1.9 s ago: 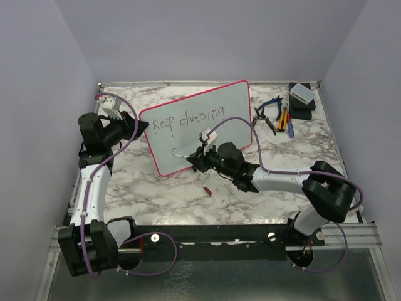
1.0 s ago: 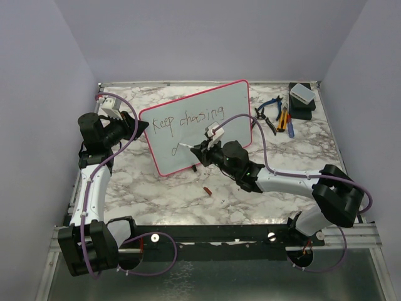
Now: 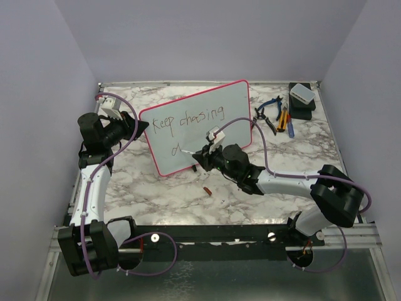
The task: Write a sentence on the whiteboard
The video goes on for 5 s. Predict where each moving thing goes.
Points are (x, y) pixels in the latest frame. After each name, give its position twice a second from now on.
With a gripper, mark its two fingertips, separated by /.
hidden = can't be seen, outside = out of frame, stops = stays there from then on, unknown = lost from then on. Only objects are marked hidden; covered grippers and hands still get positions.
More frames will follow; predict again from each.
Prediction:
white marker pen: (191, 153) (191, 155) (195, 150) (197, 147) (197, 145) (196, 149) (196, 154) (198, 151) (201, 149) (203, 148) (205, 147)
robot's right gripper: (194, 153)/(195, 152) (194, 155)/(195, 154) (198, 152)/(200, 151) (198, 147)/(200, 146) (197, 146)/(199, 145) (200, 149)/(202, 148) (199, 156)/(200, 155) (201, 152)/(202, 151) (204, 150)/(205, 149) (207, 147)/(209, 146) (208, 148)/(209, 147)

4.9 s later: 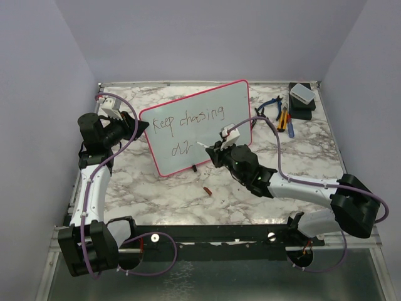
white marker pen: (206, 147) (204, 147) (203, 148) (202, 149) (203, 151) (206, 150) (209, 149) (211, 147) (212, 142) (214, 146) (215, 149)
robot's right gripper: (207, 148)/(209, 147) (208, 149)/(209, 149) (210, 147)/(212, 147) (204, 149)/(206, 149) (206, 152)/(207, 151) (216, 147)/(218, 146) (218, 148)/(219, 147) (214, 148)/(215, 147) (215, 143)/(217, 142) (217, 146)/(218, 146) (217, 150)/(219, 149)

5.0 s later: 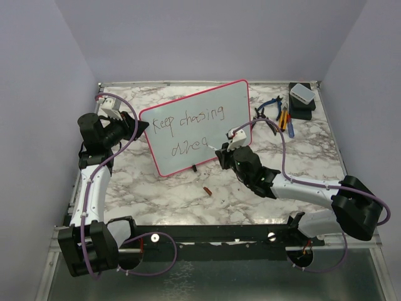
white marker pen: (215, 149) (219, 144) (222, 139) (221, 140) (221, 140) (221, 141) (221, 141) (221, 143) (222, 146) (222, 139) (224, 141)
robot's right gripper: (218, 150)/(219, 149) (221, 145)/(223, 145) (225, 139)/(227, 139) (226, 142)/(227, 142) (224, 142)/(225, 141) (223, 143)/(224, 142) (225, 141)/(226, 141) (225, 143)/(226, 142) (225, 147)/(227, 147) (226, 139)/(228, 139) (228, 142)/(230, 142)

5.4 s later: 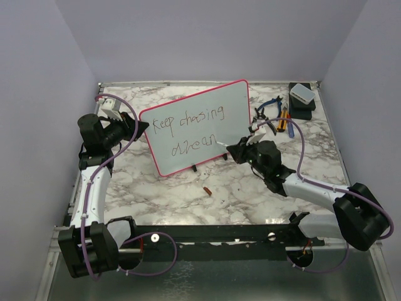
white marker pen: (226, 145) (226, 139) (228, 138) (231, 141) (234, 140) (237, 134) (235, 135) (233, 135) (236, 136) (238, 138) (240, 140)
robot's right gripper: (229, 146)/(230, 145) (229, 139)/(230, 139) (231, 138)/(233, 137) (233, 145)/(235, 145) (238, 139)/(239, 139) (240, 135)/(241, 135) (238, 135)/(239, 135) (236, 136)/(238, 136) (239, 137)/(241, 137) (240, 140)/(242, 140) (235, 142)/(237, 141)

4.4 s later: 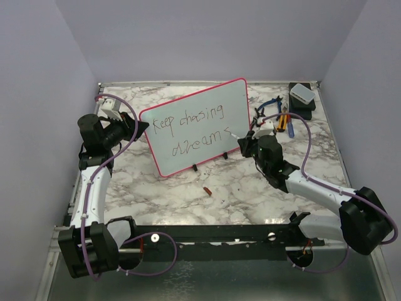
white marker pen: (238, 138) (239, 140) (240, 142) (241, 143) (241, 142) (243, 139) (249, 140) (251, 139) (253, 147) (254, 152) (254, 153)
robot's left gripper: (145, 122)/(147, 122) (145, 122)/(147, 122) (145, 122)/(147, 122) (145, 122)/(147, 122) (145, 122)/(147, 122) (145, 122)/(147, 122) (136, 122)/(150, 124) (122, 95)/(145, 100) (209, 162)/(219, 180) (206, 190)/(212, 204) (209, 191)/(214, 204)
robot's right gripper: (240, 139)/(242, 139) (236, 142)/(237, 141) (239, 140)/(240, 140) (243, 145)/(245, 145) (242, 144)/(243, 144) (246, 140)/(248, 140) (252, 142)/(254, 141) (255, 141)/(256, 141) (257, 150)/(258, 150) (256, 153)/(258, 152) (257, 154)/(259, 153)

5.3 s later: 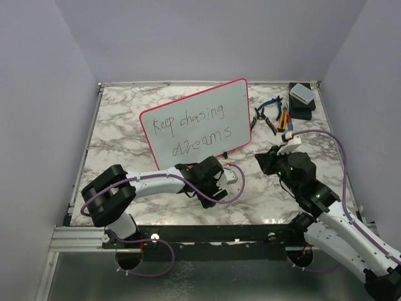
white marker pen: (254, 153) (254, 153) (256, 153) (256, 154) (256, 154) (251, 152) (244, 149) (240, 154) (233, 166) (234, 169) (234, 171)
robot's left gripper: (208, 193)/(214, 206) (207, 185)/(217, 195) (208, 188)/(218, 193) (207, 189)/(212, 192) (207, 185)/(213, 189) (209, 185)/(210, 185) (200, 162)/(200, 162) (206, 179)/(206, 179) (209, 183)/(209, 183) stops
robot's right gripper: (258, 154)/(259, 154) (258, 154)/(259, 154) (260, 154)/(261, 153) (260, 154)/(261, 154) (260, 155)/(261, 155) (260, 155)/(262, 155) (247, 153)/(249, 153) (240, 155)/(241, 155) (239, 163)/(239, 163) (239, 167)/(240, 166) (239, 169)/(239, 168)

